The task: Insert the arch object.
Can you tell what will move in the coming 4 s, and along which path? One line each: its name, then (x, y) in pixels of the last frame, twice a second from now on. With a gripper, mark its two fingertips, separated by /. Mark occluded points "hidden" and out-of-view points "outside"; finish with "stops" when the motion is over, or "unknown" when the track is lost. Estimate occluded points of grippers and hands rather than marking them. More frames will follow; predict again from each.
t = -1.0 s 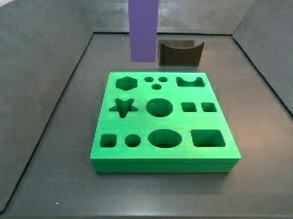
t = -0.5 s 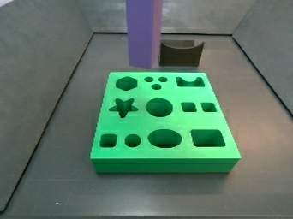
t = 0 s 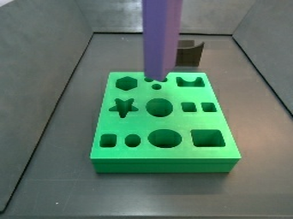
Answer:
purple arch block: (162, 35) (177, 27) (190, 25) (201, 28) (202, 35) (199, 42) (196, 49) (196, 57) (198, 66)
robot gripper: outside outside outside (228, 5)/(215, 0) (223, 18)/(214, 11) (220, 28)/(212, 19) (217, 35)/(210, 27) (216, 46)/(210, 37) (217, 59)/(212, 50)

